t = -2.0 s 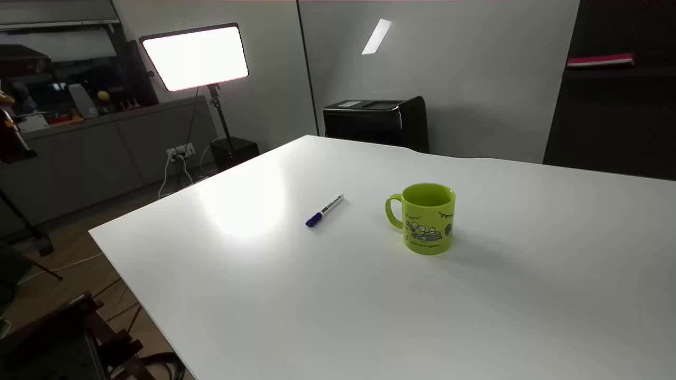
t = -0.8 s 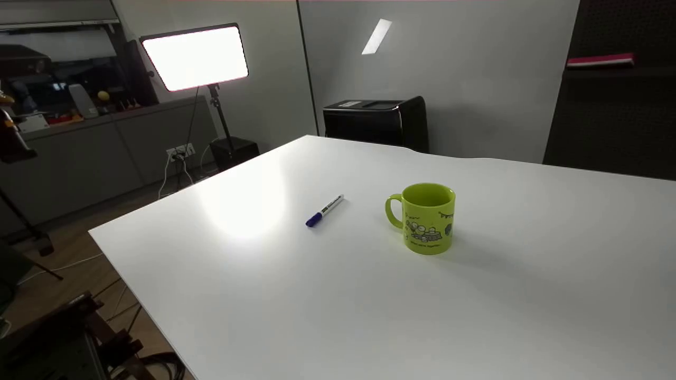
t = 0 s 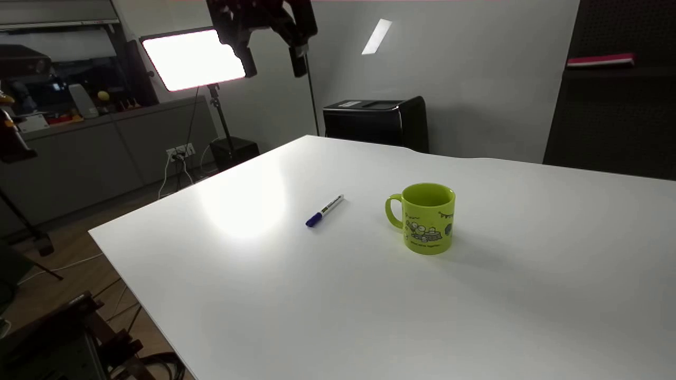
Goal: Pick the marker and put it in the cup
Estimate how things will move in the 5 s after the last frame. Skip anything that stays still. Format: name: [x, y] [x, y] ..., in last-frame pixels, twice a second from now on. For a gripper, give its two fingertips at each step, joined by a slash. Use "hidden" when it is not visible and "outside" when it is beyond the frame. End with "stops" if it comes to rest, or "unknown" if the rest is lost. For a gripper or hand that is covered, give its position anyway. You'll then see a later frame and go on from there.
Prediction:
gripper: [300, 73]/[254, 74] [300, 80]/[254, 80] [304, 105]/[259, 103] [327, 157]/[285, 153] [321, 178]/[281, 175] [330, 180]/[291, 178] [330, 181]/[291, 179] [339, 197]/[300, 193] [349, 204]/[313, 200] [344, 203]/[311, 200] [340, 208]/[316, 206]

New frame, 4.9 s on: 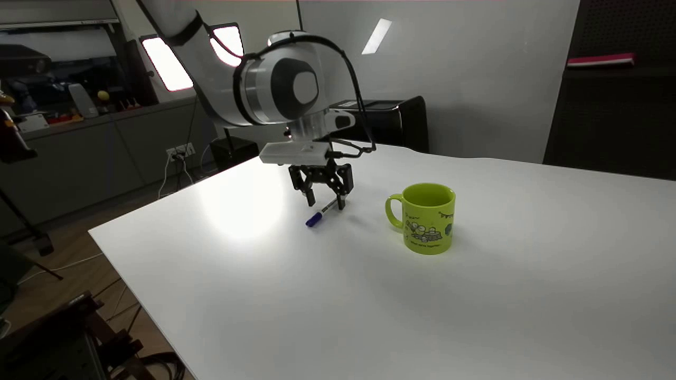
white marker with blue cap: [325, 211] [324, 211] [338, 211] [355, 204] [367, 186] [374, 166] [384, 153] [392, 143] [398, 136] [414, 126] [422, 108]
gripper: [341, 206]/[313, 203] [335, 208]/[323, 207] [342, 210]/[335, 209] [364, 206]/[357, 206] [374, 186]/[367, 186] [381, 166]/[374, 166] [394, 151]/[386, 152] [401, 139]/[393, 140] [405, 130]/[397, 132] [422, 120]/[414, 123] [431, 99]/[423, 102]

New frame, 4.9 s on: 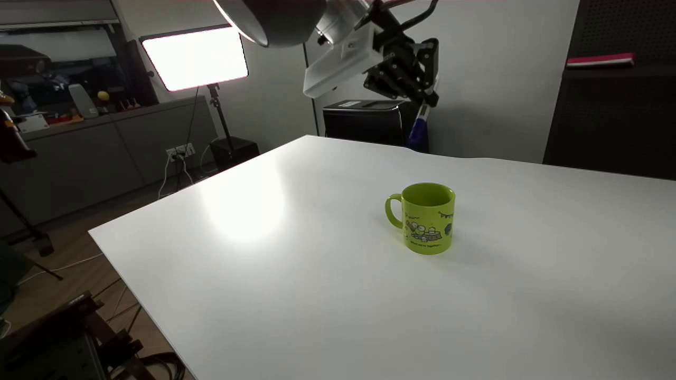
white marker with blue cap: [425, 109] [408, 102] [410, 132] [416, 159] [424, 174] [426, 187] [428, 180] [430, 173] [432, 165] [440, 147] [444, 151]
gripper: [432, 102]/[424, 105] [414, 91]/[407, 93] [410, 132]/[403, 132] [423, 154]/[415, 154] [430, 168]/[422, 169] [431, 182]/[423, 182] [445, 176]/[436, 176] [445, 167]/[437, 167] [439, 159]/[431, 159] [447, 140]/[439, 141] [451, 144]/[443, 145]

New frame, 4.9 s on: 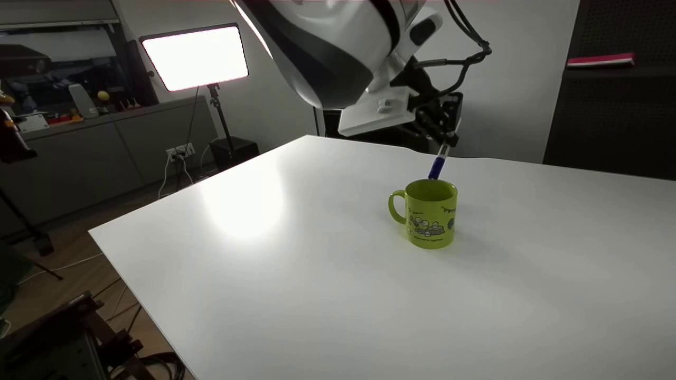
white marker with blue cap: [445, 150] [443, 158] [441, 158] [440, 157] [440, 161] [441, 169] [442, 176] [439, 183] [437, 190] stops
gripper: [451, 142]/[443, 143] [449, 152]/[441, 153] [447, 155]/[439, 156] [448, 152]/[440, 152] [442, 158]/[434, 158] [445, 171]/[438, 171] [447, 171]/[440, 171] [456, 174]/[431, 173] [453, 185]/[414, 184] [442, 170]/[402, 172] [419, 135]/[379, 139]

